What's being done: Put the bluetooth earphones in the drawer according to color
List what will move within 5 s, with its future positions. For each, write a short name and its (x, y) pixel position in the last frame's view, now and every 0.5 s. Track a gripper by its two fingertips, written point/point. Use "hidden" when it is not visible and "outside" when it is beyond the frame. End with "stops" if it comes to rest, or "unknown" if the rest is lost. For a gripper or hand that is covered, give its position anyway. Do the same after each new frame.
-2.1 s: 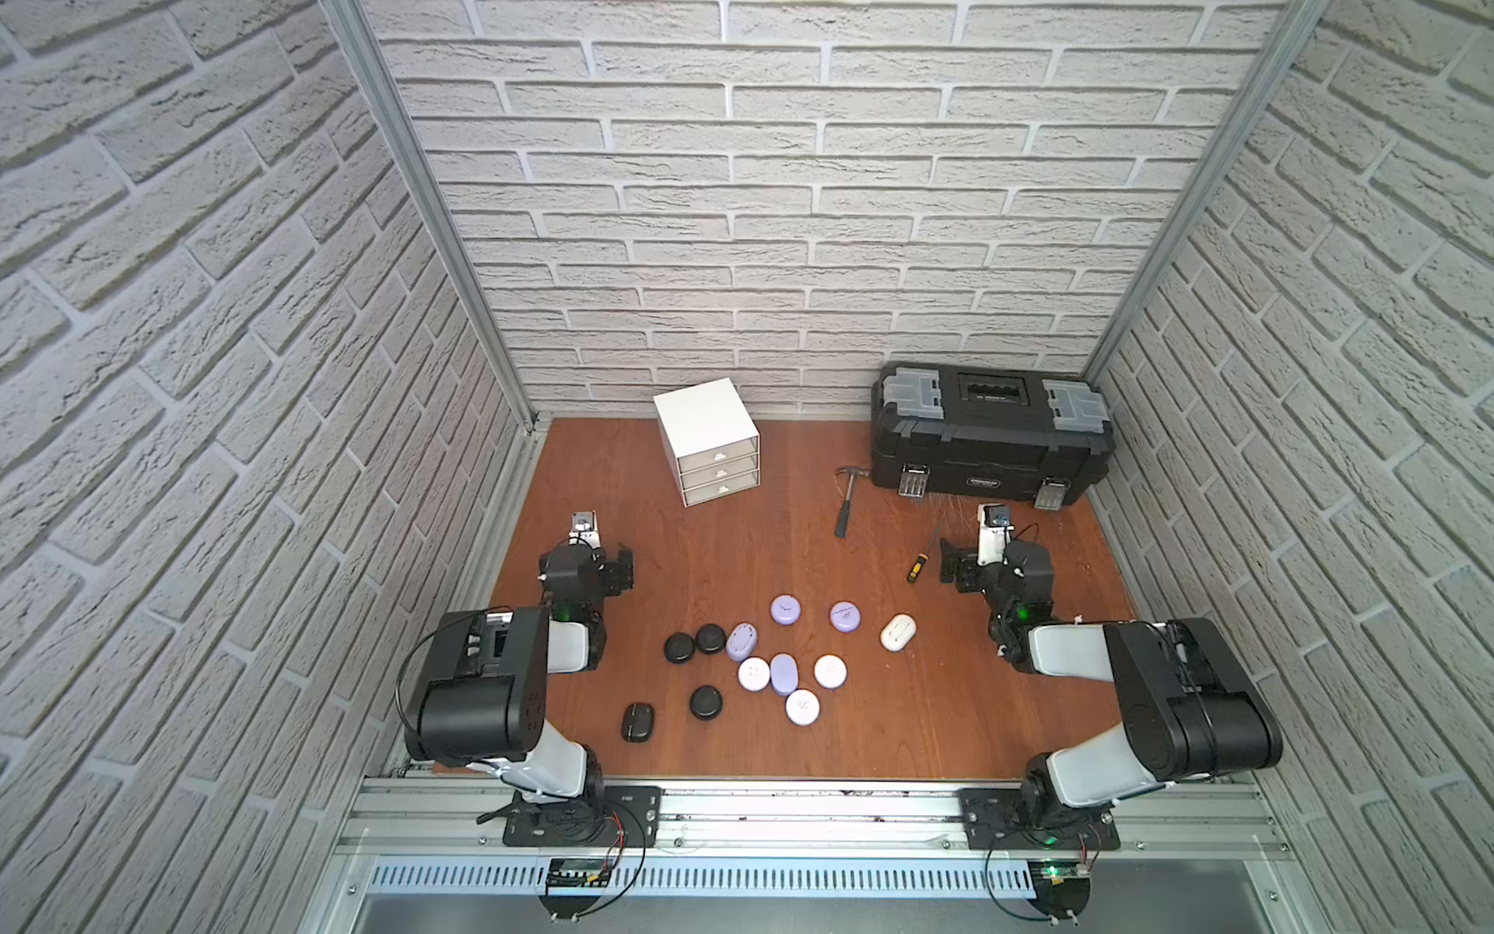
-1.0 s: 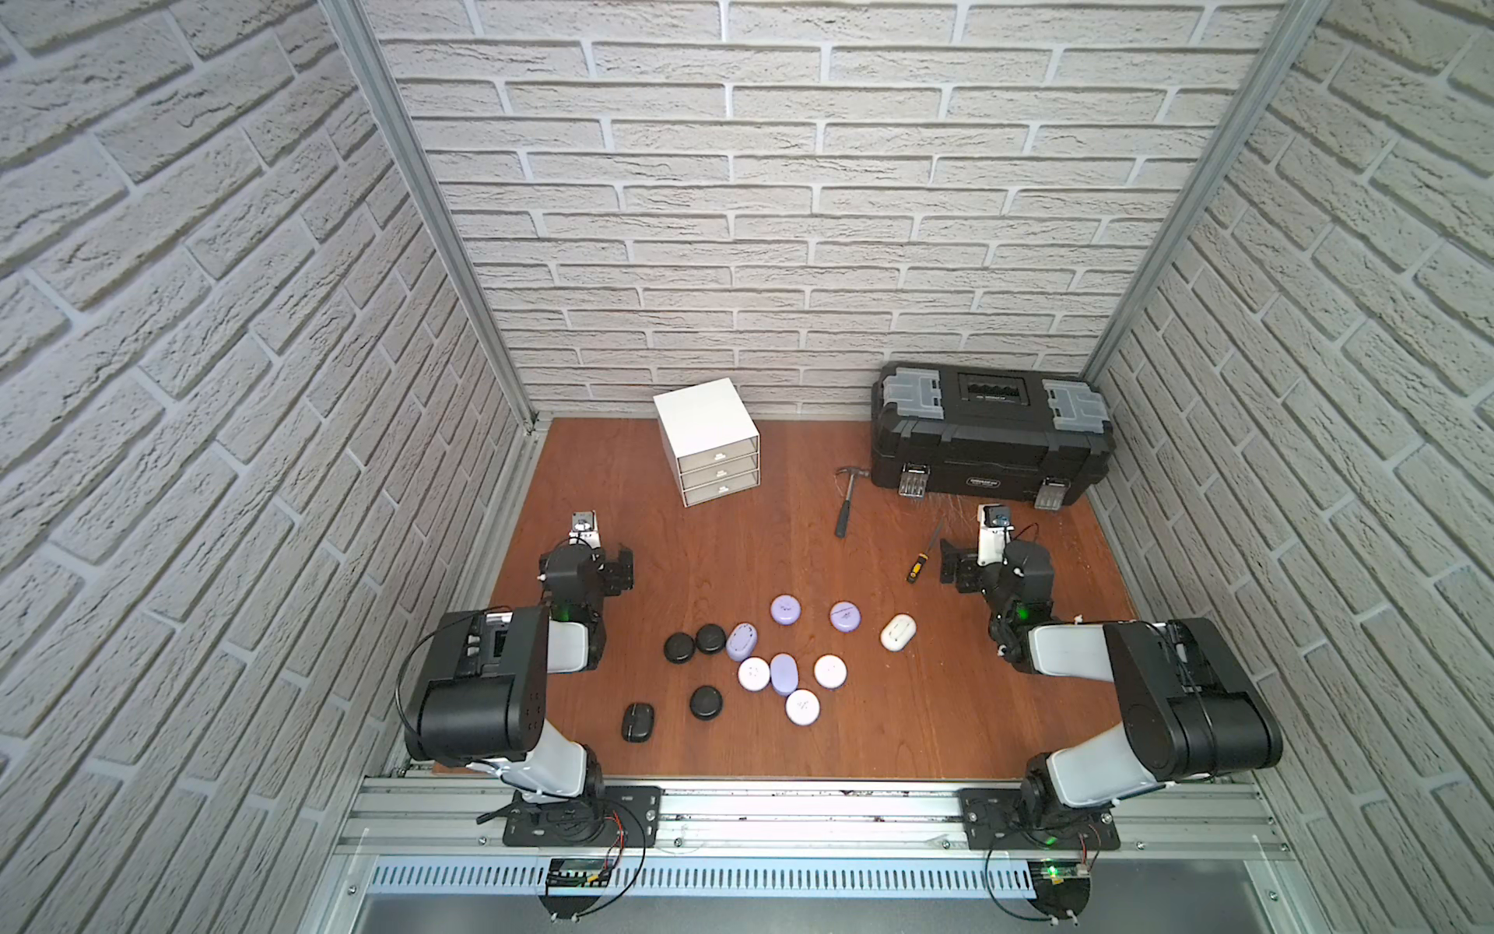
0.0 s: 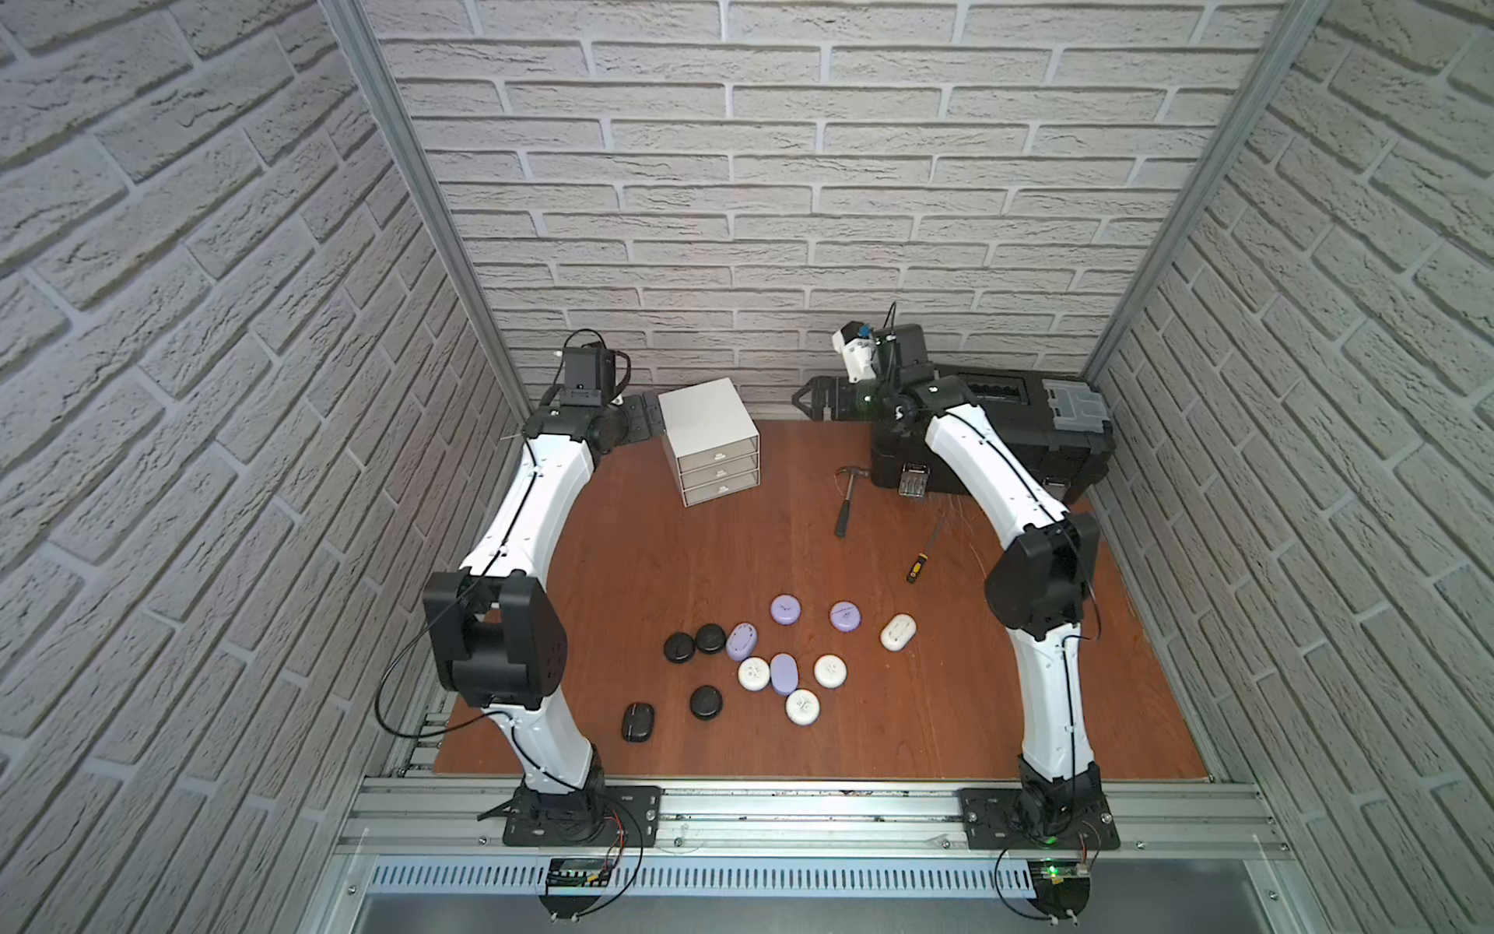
white drawer cabinet: (707, 441) (707, 441) (707, 442) (705, 443) (720, 460) (739, 481) (752, 503) stops
clear plastic drawer: (707, 430) (707, 430) (707, 430) (703, 432) (719, 449) (738, 470) (752, 492) stops
robot's left gripper: (599, 427)/(654, 413) (635, 444)/(681, 425) (648, 443)/(689, 424) (661, 444)/(693, 427) (670, 453)/(699, 438) (694, 481)/(728, 470) (712, 512)/(750, 503) (713, 517)/(756, 509) (712, 520)/(760, 512) (669, 487)/(725, 478) (702, 457)/(747, 451)
robot's right gripper: (799, 397)/(839, 397) (772, 406)/(805, 419) (754, 401)/(781, 416) (729, 430)/(748, 437) (737, 443)/(751, 444) (761, 476)/(777, 476) (781, 501)/(798, 500) (782, 511)/(802, 509) (778, 511)/(804, 506) (832, 486)/(857, 491) (803, 561)/(815, 574)

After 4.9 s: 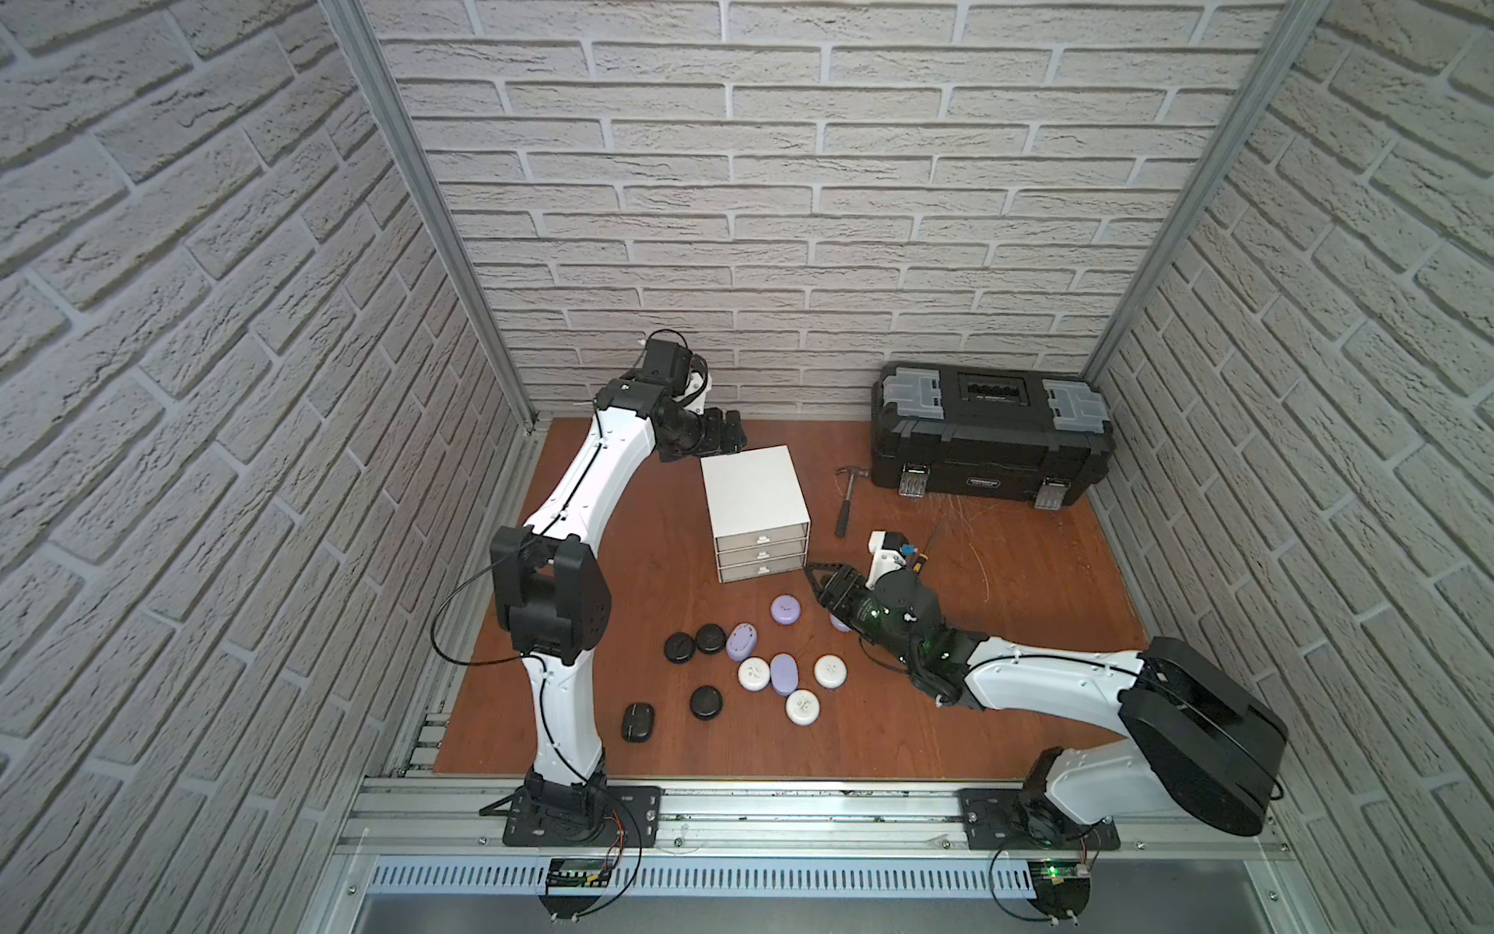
clear plastic drawer: (756, 502) (756, 502) (756, 502) (756, 502) (756, 502) (756, 502) (756, 502) (756, 502) (756, 502) (761, 524) (767, 550)
robot's left gripper: (698, 448)/(746, 442) (711, 469)/(757, 466) (728, 475)/(761, 474) (731, 477)/(759, 477) (732, 478)/(753, 479) (734, 478)/(755, 479) (736, 478)/(756, 479) (740, 477)/(759, 478) stops
robot's right gripper: (807, 567)/(822, 580) (792, 563)/(797, 575) (774, 546)/(776, 556) (766, 537)/(766, 546) (765, 546)/(766, 555) (763, 544)/(764, 551) (762, 539)/(763, 546) (763, 537)/(763, 543) (764, 543)/(764, 545) (773, 567)/(773, 569) (779, 592)/(779, 594)

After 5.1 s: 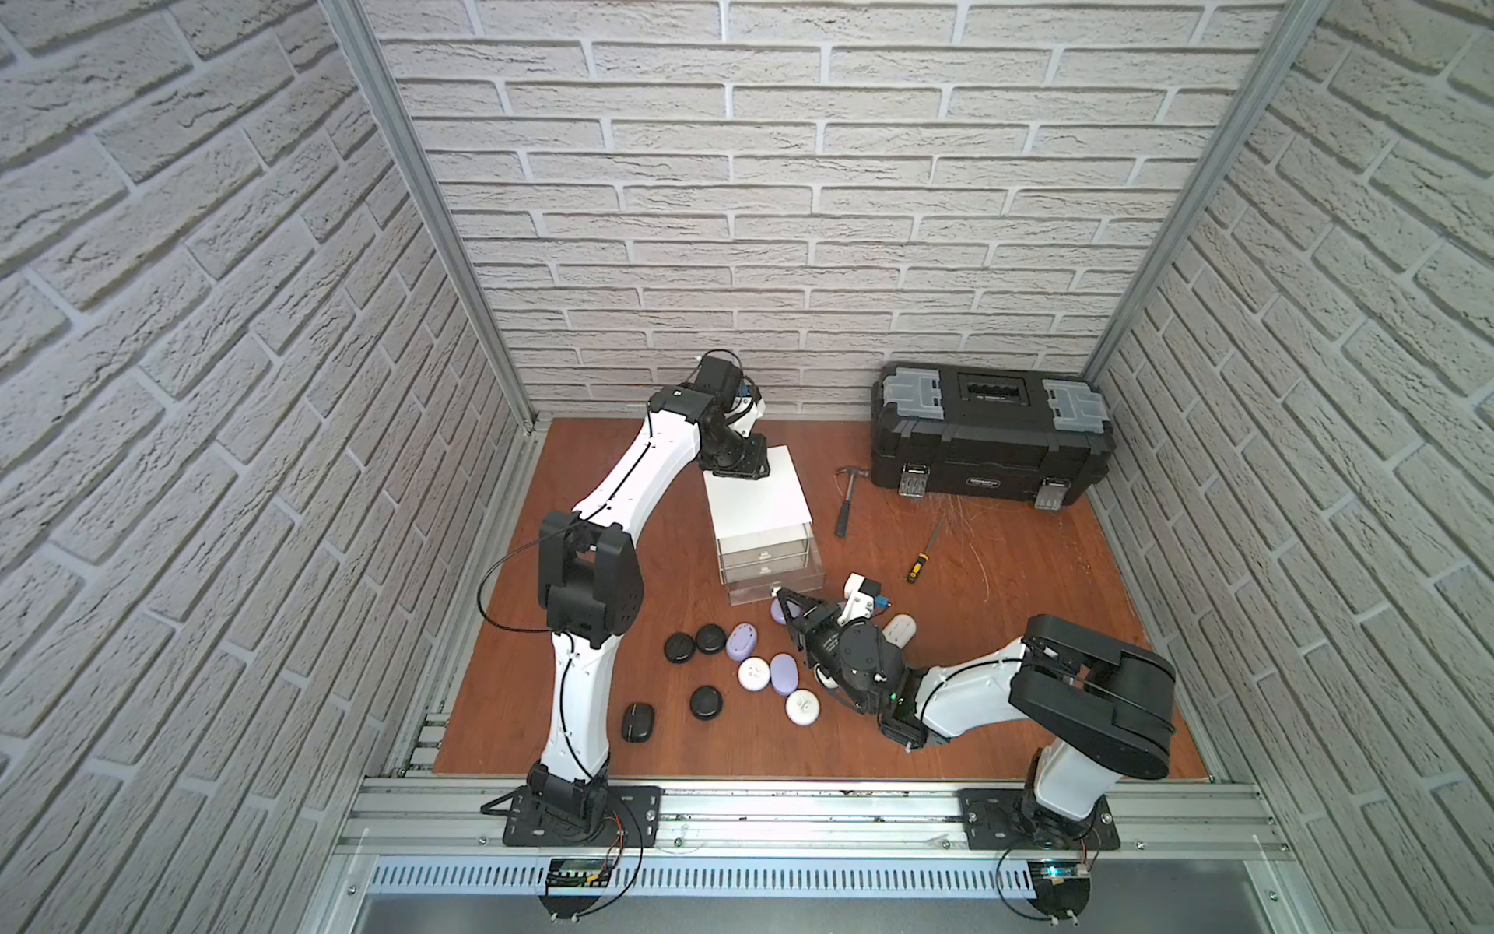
robot's left gripper: (750, 475)/(768, 477) (751, 475)/(768, 476) (751, 475)/(769, 477) (751, 475)/(769, 477) (751, 475)/(771, 476) (734, 478)/(772, 483) (648, 533)/(697, 538) (649, 605)/(695, 606) (657, 626)/(700, 624) (667, 635)/(710, 633) (667, 642)/(710, 640)
robot's right gripper: (778, 595)/(779, 597) (778, 604)/(778, 606) (781, 609)/(781, 611) (782, 615)/(784, 619) (777, 615)/(786, 635) (842, 613)/(859, 630) (923, 583)/(952, 599) stops

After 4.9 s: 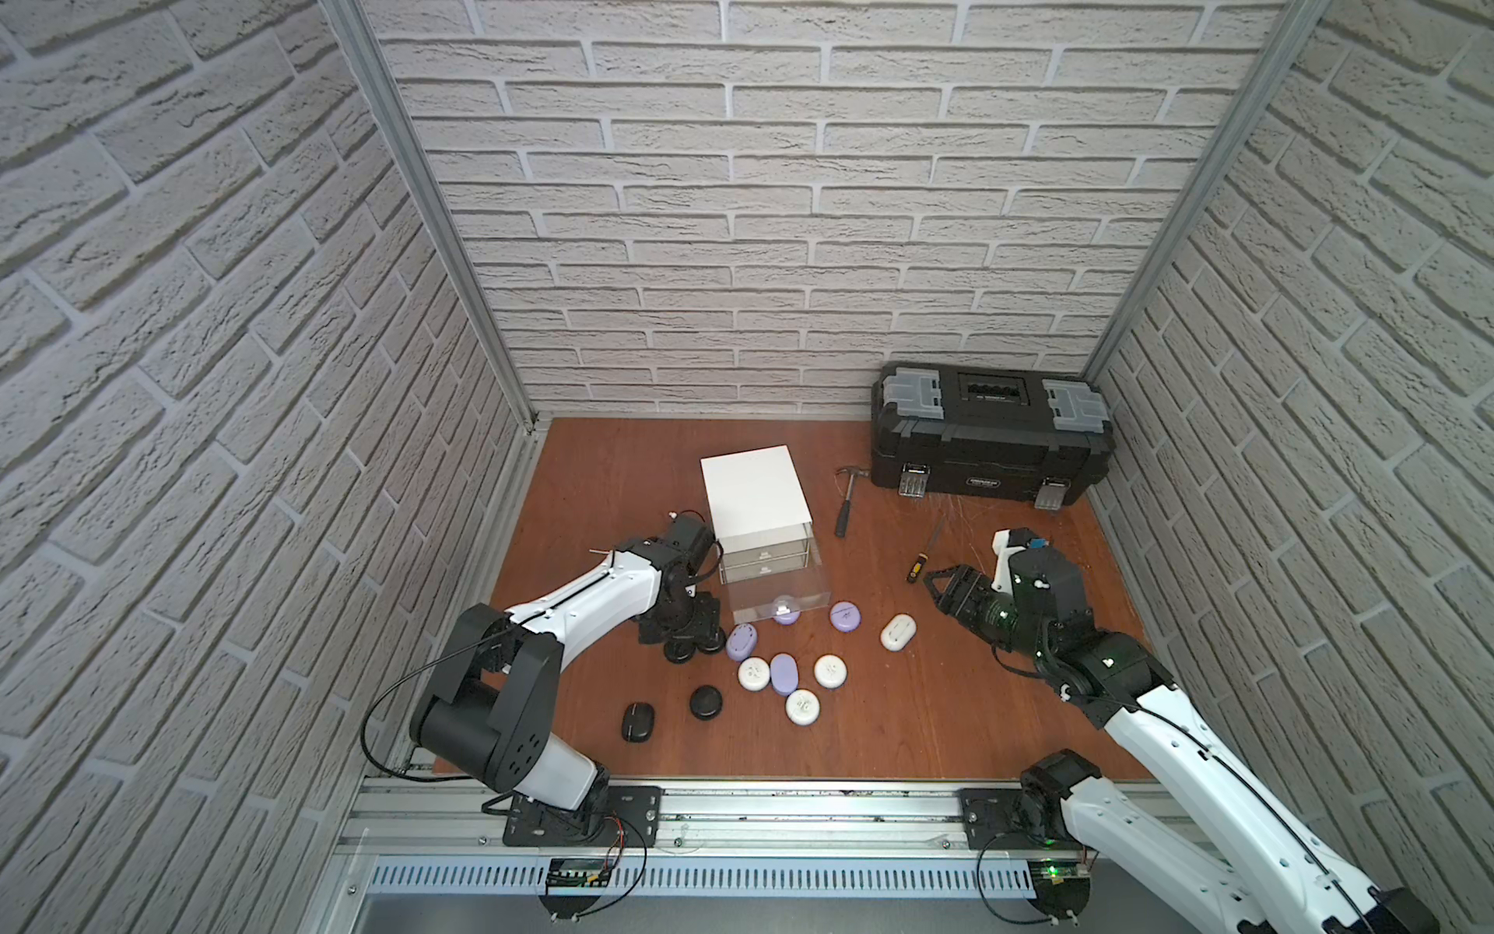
round black earphone case: (679, 647) (679, 647) (679, 647) (677, 647) (677, 647) (668, 640) hidden hidden hidden hidden (747, 566)
robot's left gripper: (669, 639)/(712, 637) (659, 648)/(702, 647) (654, 653)/(697, 651) (657, 654)/(695, 653) (663, 650)/(694, 649) (655, 643)/(686, 641) (671, 557)/(706, 558) (727, 529)/(759, 537) (736, 536)/(767, 545) (739, 550)/(769, 560) (735, 559)/(765, 569)

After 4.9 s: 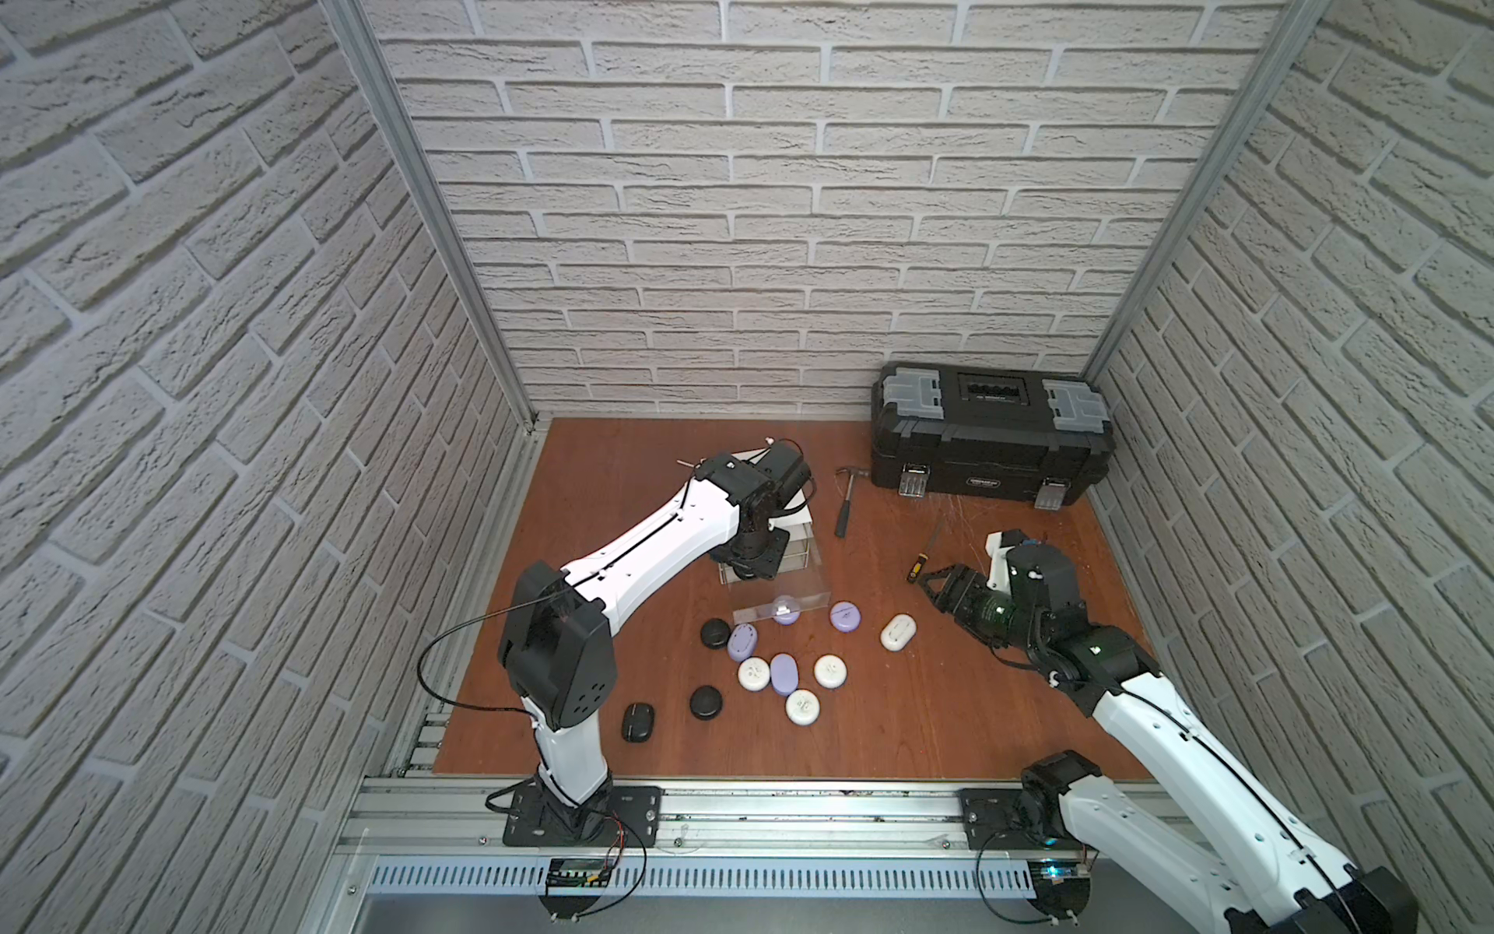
robot's left gripper: (735, 559)/(765, 569) (736, 562)/(765, 573) (734, 560)/(763, 570) (733, 550)/(762, 560) (728, 552)/(762, 564) (729, 539)/(768, 553) (627, 586)/(682, 590) (654, 630)/(709, 624) (664, 635)/(718, 623) stops

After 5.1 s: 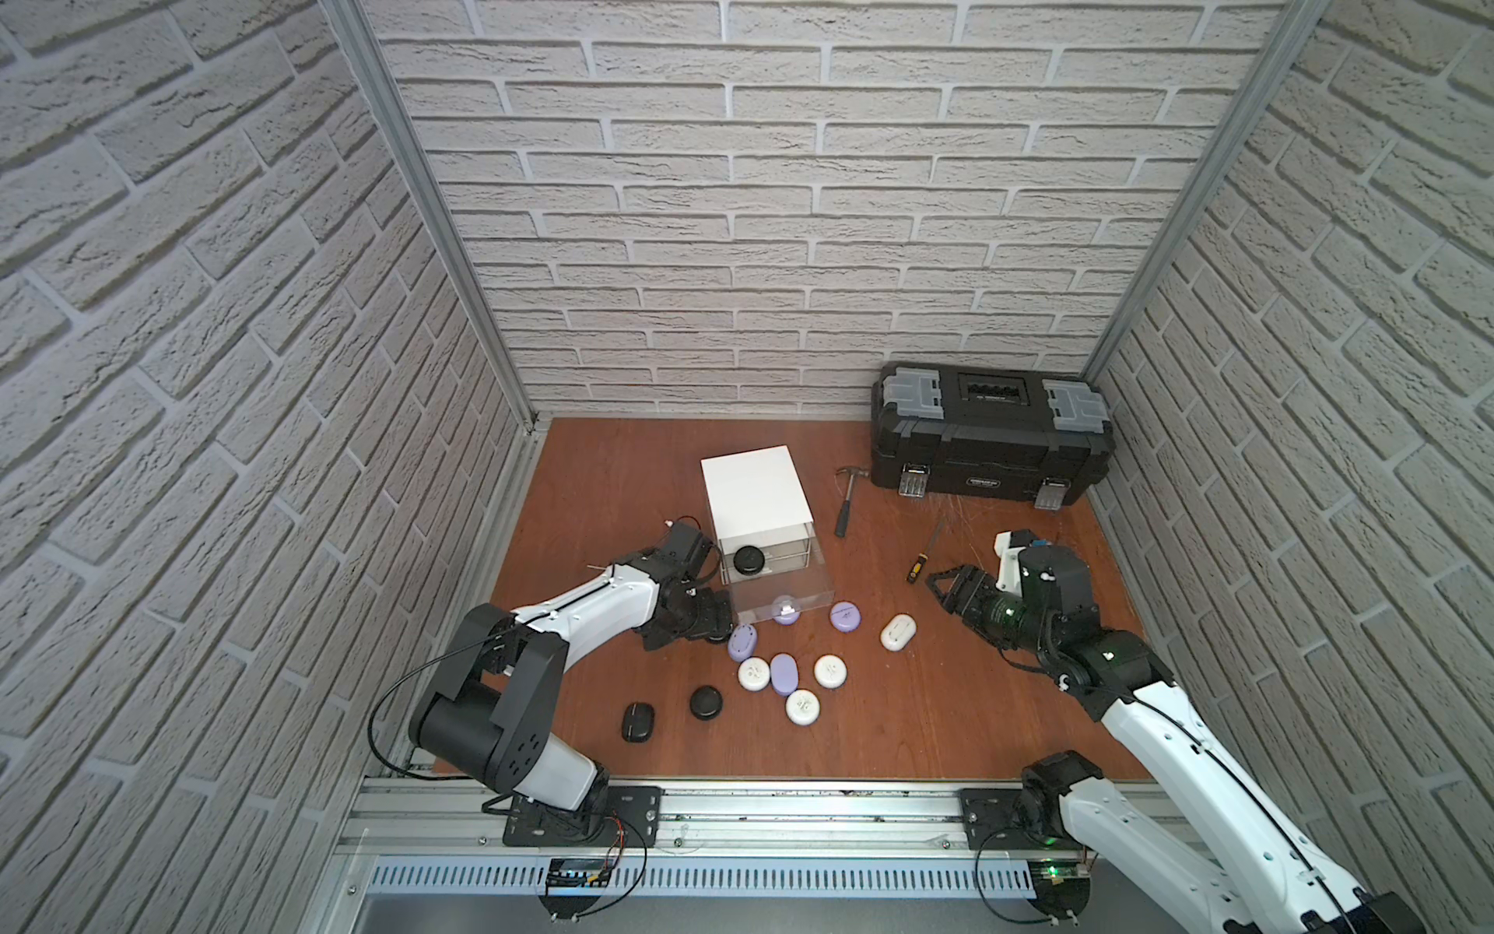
round black earphone case: (717, 630) (717, 628) (717, 628) (714, 628) (698, 628) (689, 632) (691, 631) (693, 631) (689, 630) (677, 612) hidden
robot's left gripper: (673, 639)/(726, 627) (675, 637)/(729, 626) (678, 641)/(731, 629) (676, 640)/(730, 628) (651, 645)/(705, 635) (660, 642)/(707, 636) (677, 630)/(712, 626) (680, 633)/(710, 631) (676, 634)/(706, 632) (667, 598)/(700, 599) (750, 533)/(782, 540)

